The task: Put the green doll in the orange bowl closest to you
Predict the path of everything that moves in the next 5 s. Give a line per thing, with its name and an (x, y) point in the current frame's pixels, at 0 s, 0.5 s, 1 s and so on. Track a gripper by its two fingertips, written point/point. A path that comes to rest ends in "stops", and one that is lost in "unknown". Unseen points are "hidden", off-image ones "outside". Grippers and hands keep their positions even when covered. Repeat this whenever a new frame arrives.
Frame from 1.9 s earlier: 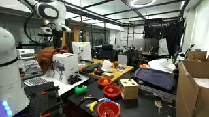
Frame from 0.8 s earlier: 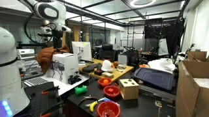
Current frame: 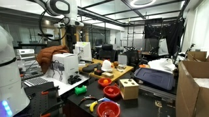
gripper: (74, 49)/(70, 47) (89, 53)/(85, 52) (95, 63)/(90, 60) (95, 72)/(90, 69) (94, 77)/(89, 73) (91, 81)/(87, 76) (88, 84)/(84, 79) (86, 88)/(83, 82) (86, 89)/(82, 84) (84, 91)/(81, 85) (83, 91)/(81, 88)

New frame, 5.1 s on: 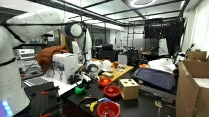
green doll: (81, 90) (83, 85) (86, 79) (89, 79) (94, 83) (99, 88) (110, 84) (114, 85) (112, 94) (109, 102) (112, 102)
gripper: (83, 91)/(81, 88) (84, 89)/(84, 88) (88, 80)/(88, 79) (89, 75)/(89, 75) (93, 77)/(92, 76) (99, 85)/(99, 84) (110, 83)/(110, 82) (116, 80)/(115, 79) (112, 92)/(112, 91) (109, 101)/(109, 100) (113, 101)/(113, 100)

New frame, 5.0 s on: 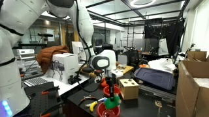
green doll: (112, 102) (110, 101) (110, 102) (109, 105) (109, 110) stops
gripper: (113, 101)/(113, 100) (110, 99)/(110, 99) (110, 100)/(110, 100) (109, 103)/(109, 102) (110, 106)/(109, 102) (110, 94)/(107, 89) (102, 78)/(99, 75) (101, 59)/(98, 58) (102, 44)/(99, 45) (102, 40)/(98, 41) (99, 38)/(96, 39)

